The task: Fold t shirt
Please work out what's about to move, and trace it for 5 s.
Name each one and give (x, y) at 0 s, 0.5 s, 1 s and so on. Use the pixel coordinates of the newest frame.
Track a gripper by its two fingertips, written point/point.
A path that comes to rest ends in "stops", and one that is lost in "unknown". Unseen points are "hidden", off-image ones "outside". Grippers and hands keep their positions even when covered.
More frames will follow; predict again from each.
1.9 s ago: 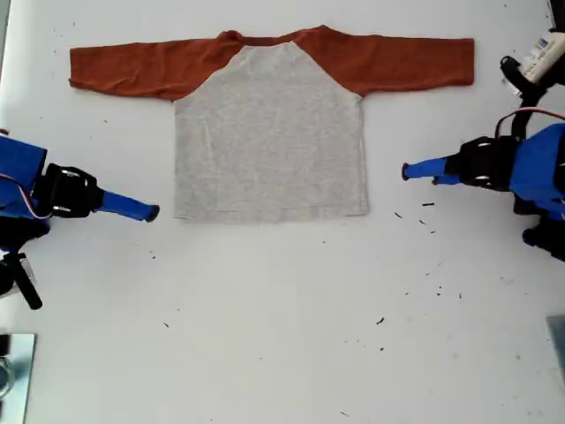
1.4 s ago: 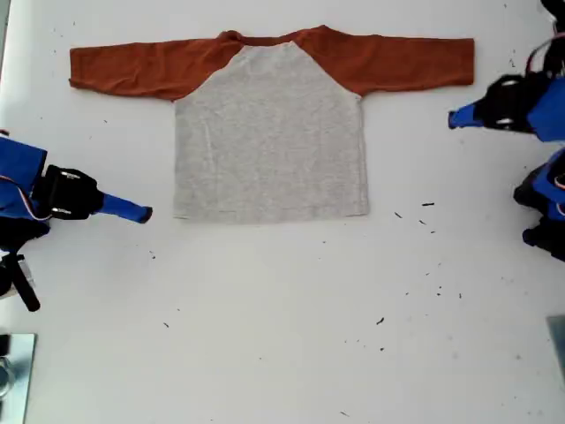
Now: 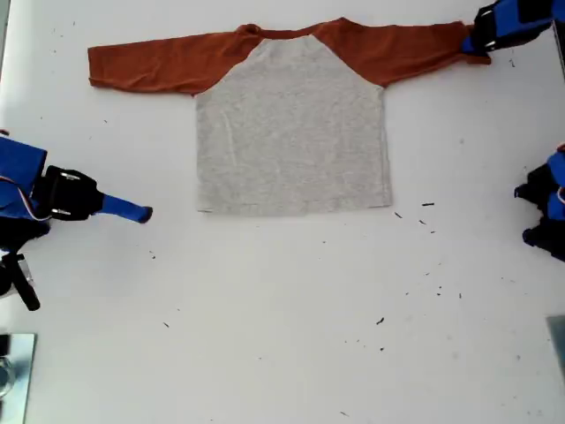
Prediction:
gray shirt with rust sleeves: (290, 106) (282, 111) (272, 117) (267, 119) (267, 119) (267, 119) (267, 119) (267, 119) (264, 120) (269, 123) (284, 130)
left gripper: (151, 211)/(145, 220) (151, 210)/(145, 219) (152, 210)/(145, 219) (152, 209)/(146, 218) (152, 204)/(146, 214) (141, 206)/(133, 215) (164, 105)/(121, 124) (126, 61)/(100, 85) (109, 80)/(101, 85) (127, 68)/(120, 74) (226, 98)/(218, 105)
right gripper: (463, 45)/(465, 50) (393, 89)/(397, 94) (314, 139)/(318, 145) (362, 108)/(366, 117) (416, 152)/(419, 160) (428, 173)/(431, 181) (428, 175)/(431, 182) stops

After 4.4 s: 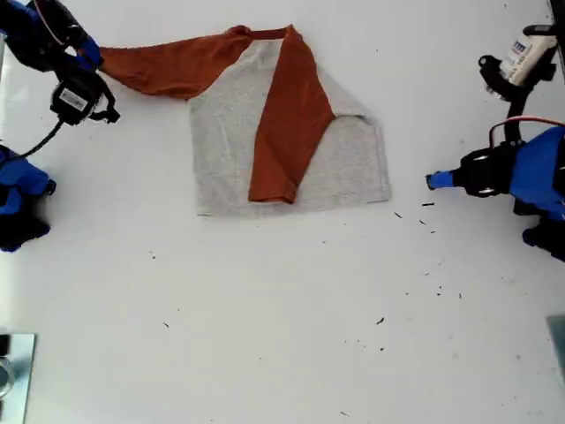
gray shirt with rust sleeves: (265, 121) (283, 129) (285, 132) (285, 133) (285, 133) (285, 133) (285, 133) (288, 143) (295, 195) (288, 166) (282, 137)
left gripper: (102, 61)/(96, 67) (223, 94)/(216, 101) (196, 106)/(184, 114) (165, 129)/(153, 138) (167, 171)/(152, 180) (209, 193)/(167, 200) (224, 194)/(190, 200) (223, 200)/(218, 207) (218, 251)/(211, 259) (194, 166)/(179, 180) (171, 81)/(146, 100)
right gripper: (426, 178)/(430, 186) (426, 178)/(430, 186) (426, 178)/(430, 186) (427, 178)/(430, 186) (415, 179)/(425, 182) (372, 183)/(405, 171) (350, 195)/(382, 186) (367, 192)/(372, 199) (401, 213)/(407, 222) (403, 130)/(417, 144) (406, 48)/(427, 65)

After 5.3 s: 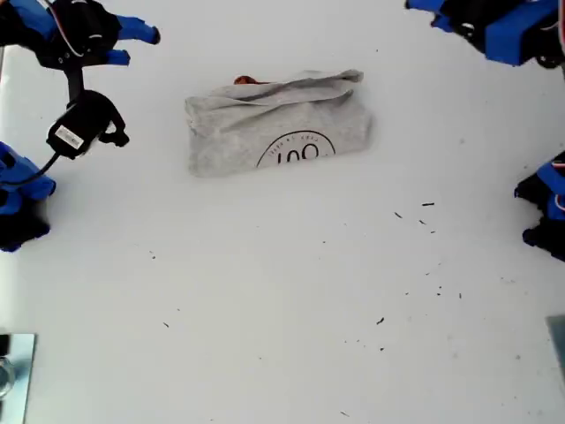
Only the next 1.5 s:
left gripper: (158, 36)/(129, 58) (159, 90)/(137, 106) (159, 143)/(145, 154) (160, 178)/(150, 186)
right gripper: (407, 4)/(433, 24) (416, 62)/(433, 77) (425, 120)/(433, 130) (431, 159)/(433, 166)

